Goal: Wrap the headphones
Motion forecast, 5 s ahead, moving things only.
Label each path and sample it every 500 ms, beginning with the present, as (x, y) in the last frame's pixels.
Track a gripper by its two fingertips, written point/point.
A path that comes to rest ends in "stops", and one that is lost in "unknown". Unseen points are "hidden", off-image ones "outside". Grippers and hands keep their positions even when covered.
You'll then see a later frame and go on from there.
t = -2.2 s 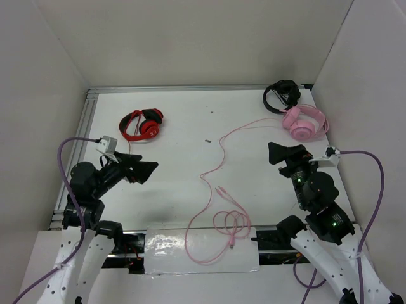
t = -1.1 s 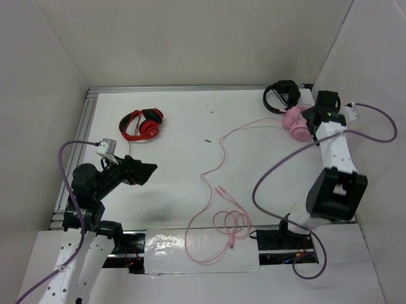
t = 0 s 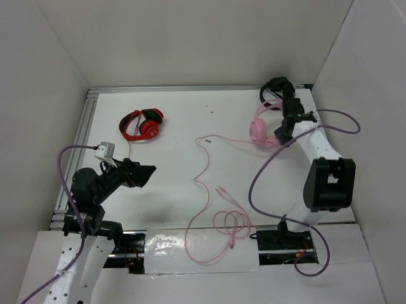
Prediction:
pink headphones: (268, 125) (223, 162) (230, 161) (239, 155) (240, 154) (240, 154) (240, 154) (239, 155) (228, 136) (217, 117) (222, 117)
pink headphone cable: (217, 203) (209, 210) (209, 209) (208, 208) (207, 208) (207, 208) (207, 208) (207, 208) (207, 207) (205, 205) (204, 201)
robot's left gripper: (139, 162)/(155, 165) (141, 163)/(156, 167) (142, 163)/(157, 167) (142, 163)/(157, 167) (142, 164)/(157, 168) (142, 164)/(157, 168) (141, 164)/(156, 167) (139, 162)/(155, 165) (135, 163)/(152, 164) (148, 165)/(161, 172) (153, 154)/(164, 163)
robot's right gripper: (279, 138)/(283, 144) (241, 162)/(248, 162) (248, 159)/(255, 160) (243, 161)/(258, 170) (247, 142)/(269, 146) (243, 133)/(259, 121) (243, 144)/(253, 130) (238, 144)/(243, 136) (240, 139)/(240, 139) (241, 86)/(242, 86) (250, 120)/(251, 120)

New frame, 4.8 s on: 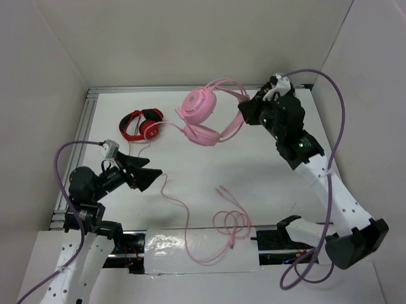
pink headphones: (211, 113) (238, 123) (235, 127) (234, 121) (241, 108) (255, 98) (239, 108) (223, 150) (215, 175) (212, 178) (211, 140)
pink headphone cable: (201, 203) (207, 199) (211, 200) (211, 200) (213, 201) (214, 203) (217, 209) (212, 215) (211, 202) (211, 197) (214, 196)
robot's left gripper: (149, 159)/(161, 169) (162, 162)/(172, 173) (179, 170)/(192, 176) (186, 154)/(201, 160) (210, 173)/(210, 173) (201, 185)/(201, 185) (211, 185)/(211, 185) (197, 157)/(198, 157) (188, 134)/(190, 135) (190, 135)/(193, 139) (198, 150)/(203, 161)
robot's right gripper: (241, 103)/(242, 103) (265, 132)/(266, 133) (261, 134)/(262, 135) (256, 127)/(257, 128) (260, 117)/(261, 118) (271, 125)/(272, 126) (261, 130)/(262, 131) (250, 139)/(251, 139) (232, 146)/(233, 145) (219, 144)/(220, 143) (234, 126)/(235, 125)

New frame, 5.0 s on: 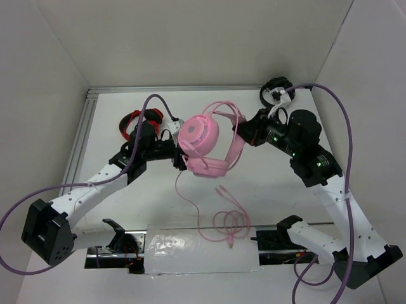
pink headphones: (211, 140) (217, 131) (216, 128) (213, 131) (213, 133) (217, 137) (216, 140) (216, 137) (218, 113) (222, 111) (219, 109)
pink headphone cable: (214, 196) (226, 190) (229, 187) (227, 187) (227, 188) (222, 184) (211, 173) (209, 170) (219, 174) (223, 179) (222, 177)
robot's left gripper: (198, 150)/(203, 161) (195, 148)/(199, 152) (205, 156)/(213, 169) (227, 156)/(230, 168) (231, 139)/(234, 157) (204, 115)/(205, 115) (168, 105)/(169, 105) (170, 109)/(170, 109) (214, 155)/(215, 155) (220, 171)/(220, 172) (218, 175)/(220, 176)
robot's right gripper: (234, 126)/(235, 125) (249, 120)/(250, 120) (243, 117)/(244, 117) (239, 117)/(240, 117) (238, 120)/(239, 120) (247, 128)/(248, 128) (245, 133)/(246, 133) (239, 129)/(240, 129) (244, 107)/(244, 108) (258, 116)/(259, 117) (251, 108)/(253, 109)

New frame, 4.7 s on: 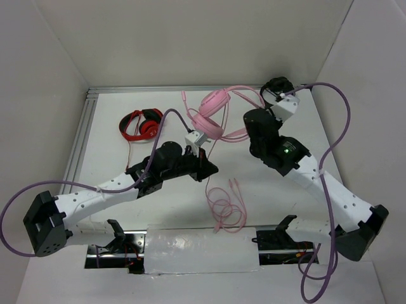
pink headphones: (224, 114) (215, 105) (206, 96) (202, 88) (200, 78) (214, 65) (229, 66) (223, 126) (219, 166) (209, 164) (197, 146)
pink headphone cable: (223, 180) (221, 176) (220, 171) (219, 169) (220, 166) (220, 162) (218, 163) (212, 177) (209, 184) (210, 184) (212, 180)
robot's left gripper: (217, 169)/(218, 169) (222, 180)/(224, 183) (226, 176)/(231, 186) (203, 171)/(215, 186) (205, 165)/(221, 175) (221, 178)/(222, 178) (200, 191)/(201, 192) (181, 150)/(181, 151) (171, 130)/(171, 131) (179, 149)/(181, 152) (191, 164)/(196, 183)
robot's right gripper: (261, 116)/(263, 117) (248, 104)/(250, 105) (243, 99)/(245, 100) (242, 89)/(244, 89) (238, 70)/(240, 71) (251, 62)/(253, 63) (271, 70)/(273, 71) (244, 126)/(246, 125) (228, 140)/(228, 138) (219, 126)/(220, 125) (213, 118)/(215, 118)

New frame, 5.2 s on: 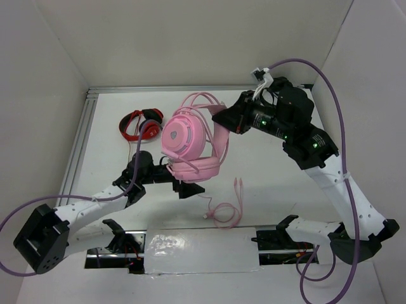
pink headphones: (194, 139) (202, 113) (207, 106) (213, 100) (216, 100) (217, 101) (237, 65) (231, 97) (217, 136) (207, 158) (199, 169)
pink headphone cable: (213, 177) (219, 168) (224, 163) (228, 158) (229, 159) (230, 160) (229, 144) (212, 158) (197, 172) (189, 178) (185, 178)
robot's left gripper: (201, 171)/(205, 189) (209, 184)/(211, 199) (221, 181)/(222, 198) (217, 171)/(224, 188) (207, 178)/(216, 196) (217, 161)/(230, 174) (222, 189)/(222, 189) (201, 189)/(201, 189) (185, 155)/(185, 155) (180, 145)/(180, 145) (187, 167)/(193, 184)
robot's right gripper: (212, 115)/(214, 115) (227, 93)/(229, 93) (232, 84)/(233, 84) (238, 80)/(239, 80) (242, 77)/(243, 77) (240, 79)/(241, 79) (270, 65)/(272, 66) (270, 91)/(272, 92) (236, 132)/(237, 130) (226, 142)/(228, 140) (219, 141)/(221, 140)

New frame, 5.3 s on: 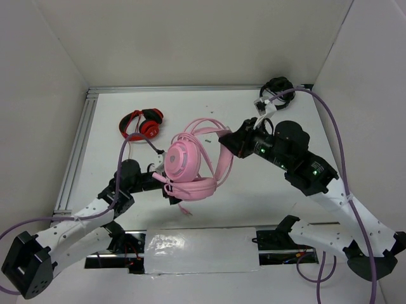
pink headphones: (196, 161) (207, 146) (210, 124) (213, 101) (215, 96) (215, 144) (212, 170) (216, 182) (202, 174) (202, 162) (203, 149)
pink headphone cable: (189, 172) (201, 159) (203, 152) (203, 144) (200, 146) (190, 175) (190, 181) (194, 188) (196, 177) (198, 169) (203, 160)
robot's left gripper: (189, 173)/(195, 192) (192, 184)/(196, 196) (195, 194)/(197, 202) (197, 190)/(200, 197) (200, 184)/(206, 189) (191, 158)/(198, 164) (182, 152)/(188, 159) (187, 156)/(195, 171) (188, 160)/(195, 182) (192, 182)/(194, 203) (193, 188)/(194, 209)
robot's right gripper: (219, 137)/(221, 136) (231, 117)/(232, 116) (246, 94)/(248, 94) (250, 89)/(252, 90) (255, 97)/(257, 98) (234, 124)/(236, 123) (227, 141)/(228, 139) (220, 148)/(221, 146) (217, 141)/(219, 140) (220, 136)/(222, 135) (228, 123)/(229, 123)

